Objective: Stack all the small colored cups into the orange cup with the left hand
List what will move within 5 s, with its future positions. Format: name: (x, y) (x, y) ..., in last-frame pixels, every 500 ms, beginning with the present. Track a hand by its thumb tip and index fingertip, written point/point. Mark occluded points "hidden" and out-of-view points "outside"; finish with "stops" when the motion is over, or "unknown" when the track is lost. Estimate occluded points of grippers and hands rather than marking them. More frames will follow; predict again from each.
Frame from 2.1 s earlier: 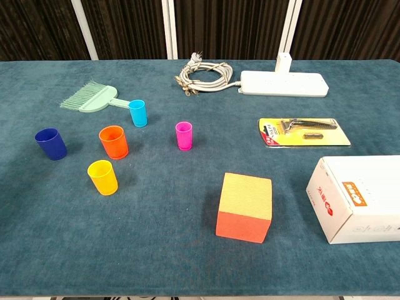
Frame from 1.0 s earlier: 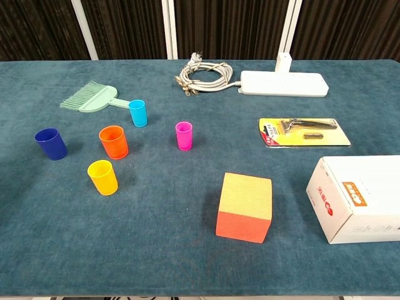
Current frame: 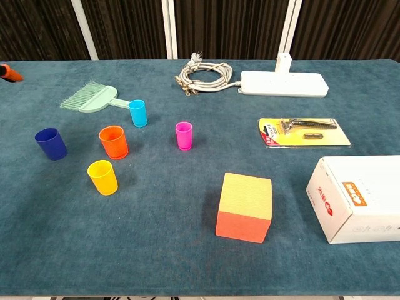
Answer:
dark blue cup: (51, 144) (51, 144) (51, 144) (51, 144) (57, 136) (82, 108) (93, 112) (100, 120) (109, 125) (114, 141) (114, 141)
left robot hand: (0, 133)/(22, 79) (26, 150)/(59, 105) (41, 152)/(62, 129) (46, 146)/(61, 131) (53, 137)/(66, 123) (76, 109)/(91, 95) (89, 113)/(102, 100) (97, 121)/(110, 108) (105, 127)/(119, 114) (99, 130)/(134, 86) (81, 151)/(138, 94)

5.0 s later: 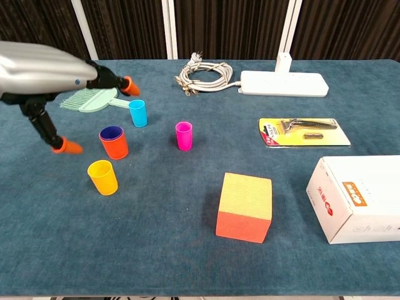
yellow cup: (102, 178) (102, 178) (102, 178) (103, 177) (105, 172) (106, 133) (107, 113) (105, 119) (107, 130) (114, 140) (114, 140)
left robot hand: (81, 151)/(138, 94) (72, 186)/(121, 148) (94, 188)/(125, 166) (95, 183)/(118, 167) (97, 176)/(116, 163) (99, 136)/(116, 122) (100, 116)/(115, 102) (99, 122)/(113, 109) (96, 127)/(118, 102) (97, 112)/(128, 70) (108, 96)/(131, 61)

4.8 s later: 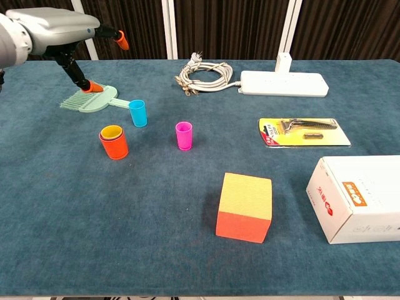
light blue cup: (138, 113) (138, 113) (138, 113) (138, 113) (138, 110) (143, 90) (99, 82) (93, 105) (107, 119) (107, 126) (109, 124)
left robot hand: (102, 90)/(127, 49) (118, 106)/(137, 79) (132, 119)/(146, 97) (133, 118)/(143, 101) (135, 114)/(143, 101) (141, 94)/(149, 80) (94, 86)/(106, 72) (86, 109)/(100, 95) (101, 122)/(114, 109) (102, 131)/(116, 119) (106, 124)/(138, 91)

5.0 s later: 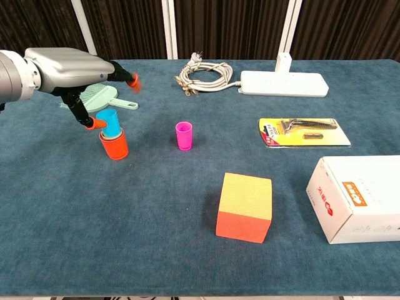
light blue cup: (109, 124) (114, 139) stops
pink cup: (184, 136) (184, 136) (184, 136) (184, 136) (184, 136) (179, 131) (151, 99) (112, 106) (109, 118) (113, 137) (114, 137)
left robot hand: (106, 124)/(138, 91) (112, 126)/(151, 79) (159, 124)/(188, 83) (175, 137)/(192, 117) (181, 139)/(192, 126) (176, 134)/(186, 122) (146, 101)/(158, 89) (105, 108)/(119, 96) (102, 121)/(116, 110) (99, 126)/(119, 105) (94, 125)/(132, 76)

